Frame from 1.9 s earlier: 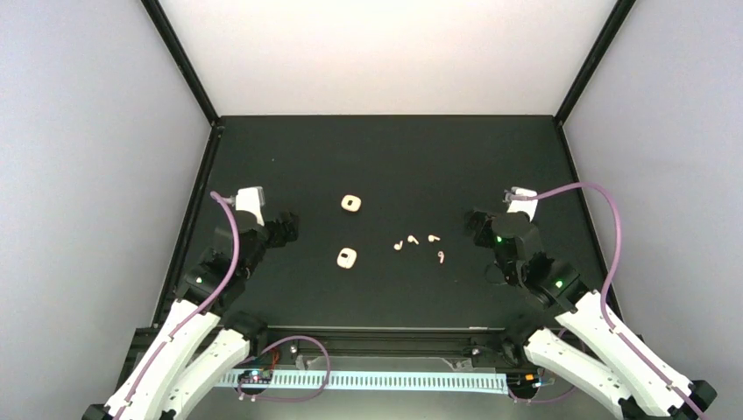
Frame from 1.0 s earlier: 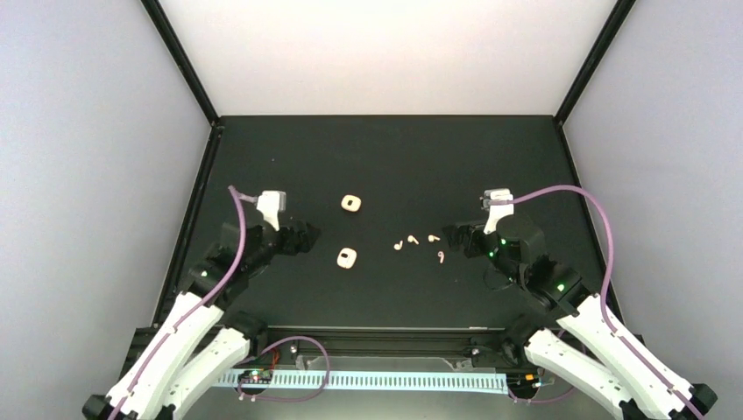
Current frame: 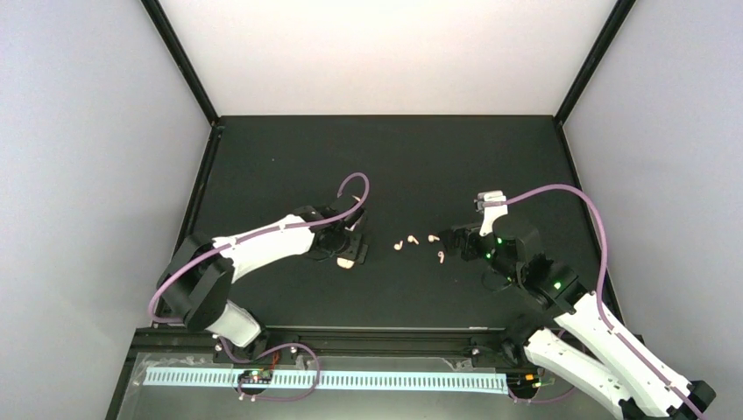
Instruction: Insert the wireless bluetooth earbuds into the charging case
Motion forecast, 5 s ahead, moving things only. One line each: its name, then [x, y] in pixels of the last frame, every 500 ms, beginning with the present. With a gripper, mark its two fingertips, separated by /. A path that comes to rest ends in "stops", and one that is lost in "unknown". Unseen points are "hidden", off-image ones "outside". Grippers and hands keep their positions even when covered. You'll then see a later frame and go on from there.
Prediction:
left gripper: [359, 246]/[353, 265] [359, 248]/[353, 266] [359, 248]/[353, 266] [360, 248]/[355, 265] [358, 246]/[355, 265] [368, 248]/[366, 269] [375, 251]/[374, 272] [365, 247]/[359, 265] stops

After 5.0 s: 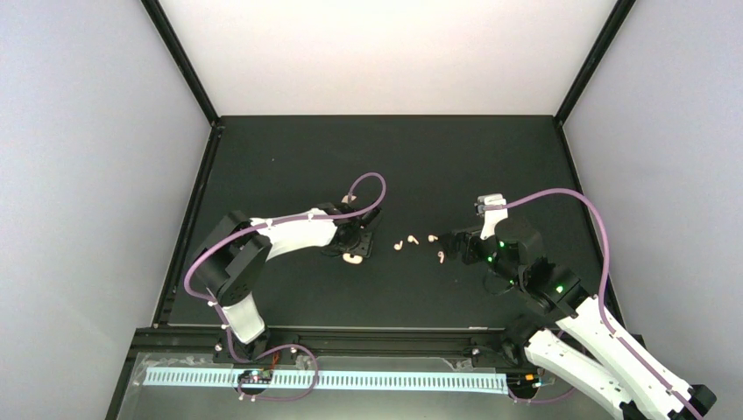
cream earbud charging case: [353, 254] [353, 254] [353, 254] [353, 254] hidden [349, 234] [353, 246] [365, 262] stops
left gripper: [366, 244]/[361, 261] [366, 245]/[361, 262] [367, 246]/[361, 263] [366, 245]/[360, 263] [364, 245]/[357, 263] [353, 235]/[356, 251] [349, 239]/[358, 257] [361, 251]/[367, 273] stops
right gripper: [440, 236]/[441, 244] [440, 236]/[441, 244] [440, 236]/[441, 244] [440, 236]/[441, 244] [440, 236]/[441, 244] [436, 237]/[437, 244] [418, 244]/[419, 251] [394, 254]/[394, 260] [381, 257]/[381, 263] [373, 256]/[373, 261] [369, 256]/[369, 261]

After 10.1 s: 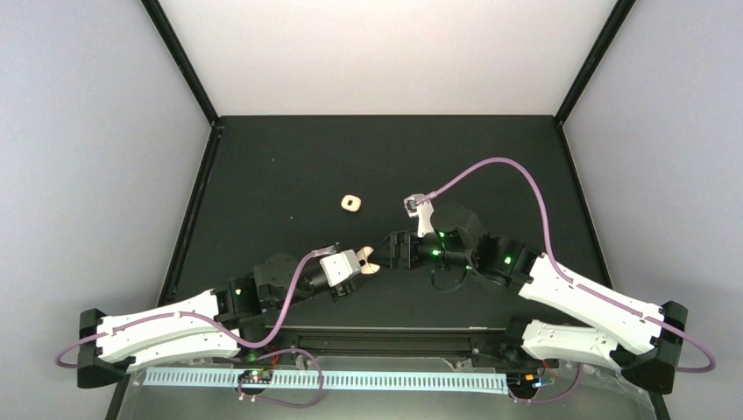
cream earbud charging case: [366, 260] [366, 261] [365, 261] [362, 261] [361, 261] [359, 260] [358, 259] [362, 258] [367, 256] [374, 253] [379, 251]
left gripper: [358, 249]/[367, 274] [358, 249]/[367, 275] [356, 251]/[366, 275] [355, 250]/[364, 275] [354, 249]/[363, 275] [352, 248]/[361, 274] [350, 246]/[359, 273] [354, 245]/[363, 272] [359, 244]/[369, 270] [366, 243]/[375, 267] [372, 242]/[381, 266]

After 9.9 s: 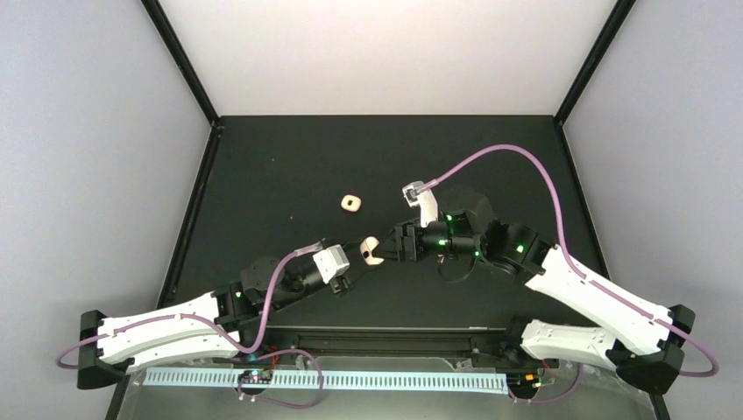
right gripper: [371, 249]/[373, 255] [375, 249]/[376, 254] [376, 247]/[377, 252] [374, 248]/[375, 252] [371, 248]/[372, 253] [372, 246]/[373, 251] [374, 244]/[375, 248] [376, 241]/[377, 245] stops

